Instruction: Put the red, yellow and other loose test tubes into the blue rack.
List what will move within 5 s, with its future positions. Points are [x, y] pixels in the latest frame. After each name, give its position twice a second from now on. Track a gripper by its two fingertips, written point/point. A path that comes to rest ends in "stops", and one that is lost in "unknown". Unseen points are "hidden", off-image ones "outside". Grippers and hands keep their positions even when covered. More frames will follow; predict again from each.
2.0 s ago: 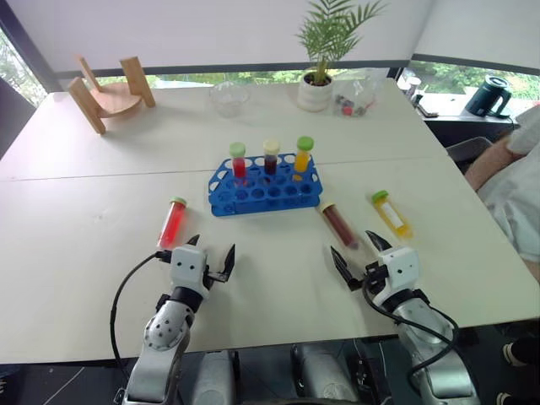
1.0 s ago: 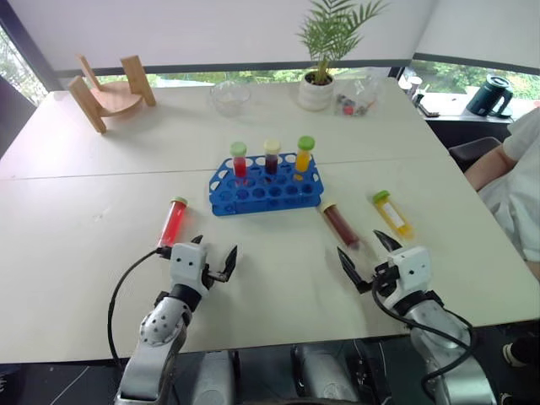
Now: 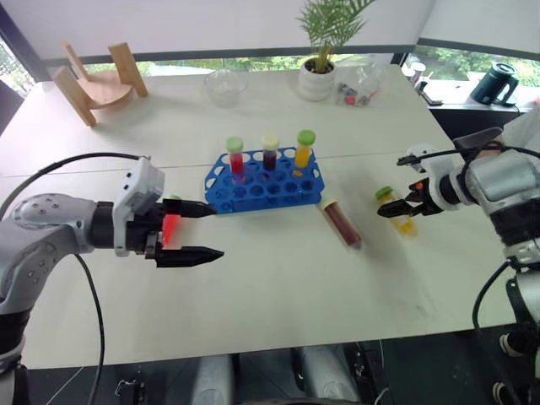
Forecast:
yellow test tube with green cap: [397, 213] [395, 198] [319, 132] [310, 160] [302, 160] [301, 169] [300, 175] [301, 176] [302, 176] [305, 175] hidden
dark brown test tube with cream cap: [341, 224] [339, 222] [343, 222] [337, 221] [335, 220] [335, 220] [334, 219] [334, 221] [333, 223] [314, 220] [273, 179]
left gripper: [218, 212]/[224, 253] [217, 206]/[225, 248] [214, 194]/[227, 232] [216, 192]/[229, 230] [219, 197]/[231, 235] [218, 195]/[231, 234] [221, 195]/[235, 234] [225, 197]/[239, 235] [225, 198]/[240, 235] [220, 199]/[235, 236] [210, 196]/[226, 232]
right gripper: [376, 213]/[397, 164] [376, 196]/[390, 185] [309, 116]/[332, 111] [300, 148]/[321, 143] [291, 149]/[312, 143] [287, 161]/[310, 153] [328, 192]/[352, 168] [325, 204]/[342, 183] [319, 218]/[329, 201] [298, 220]/[308, 204] [258, 172]/[277, 163]

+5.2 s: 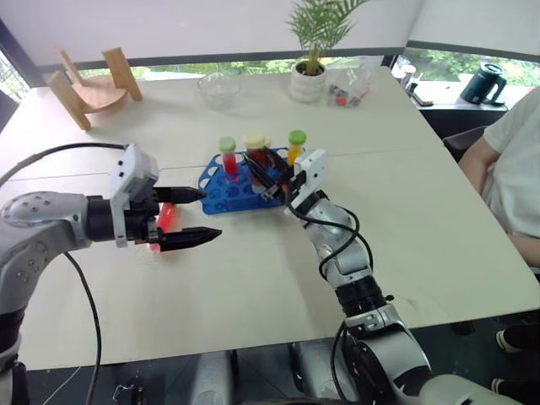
yellow test tube with green cap: hidden hidden [305, 175] [305, 175] [305, 175] [305, 175] [309, 175] [314, 176] stops
dark brown test tube with cream cap: [257, 163] [262, 162] [265, 164] [268, 172] [269, 181] [269, 180] [272, 180] [278, 180] stops
red test tube with green cap: [164, 224] [165, 224] [165, 224] [165, 224] [165, 224] [165, 223] [165, 221] [182, 186] [216, 145] [243, 161] [247, 165]
left gripper: [207, 195]/[223, 231] [203, 197]/[219, 233] [196, 193]/[213, 229] [197, 190]/[214, 226] [181, 180]/[204, 209] [164, 183]/[186, 199] [170, 205]/[181, 215] [180, 173]/[195, 180] [209, 132]/[229, 136] [237, 148]/[255, 154] [240, 152]/[260, 159]
right gripper: [242, 153]/[264, 147] [249, 153]/[269, 146] [254, 156]/[274, 150] [252, 165]/[277, 156] [262, 199]/[287, 176] [299, 235]/[307, 192] [319, 234]/[315, 181] [314, 233]/[313, 181] [307, 234]/[313, 186] [304, 231]/[315, 184] [303, 230]/[314, 183]

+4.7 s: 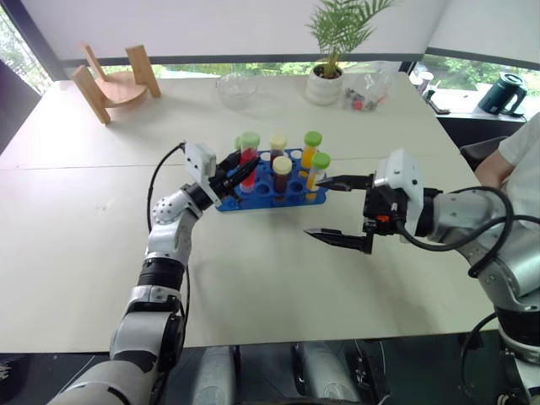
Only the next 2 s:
red test tube with green cap: [248, 163] [247, 166] [246, 172] [245, 180] [245, 181]
left gripper: [242, 150]/[261, 156] [239, 154]/[259, 162] [238, 159]/[263, 168] [234, 166]/[268, 177] [201, 172]/[227, 198]
right gripper: [304, 230]/[315, 183] [302, 230]/[314, 182] [300, 229]/[314, 181] [300, 229]/[313, 181] [320, 231]/[336, 189]

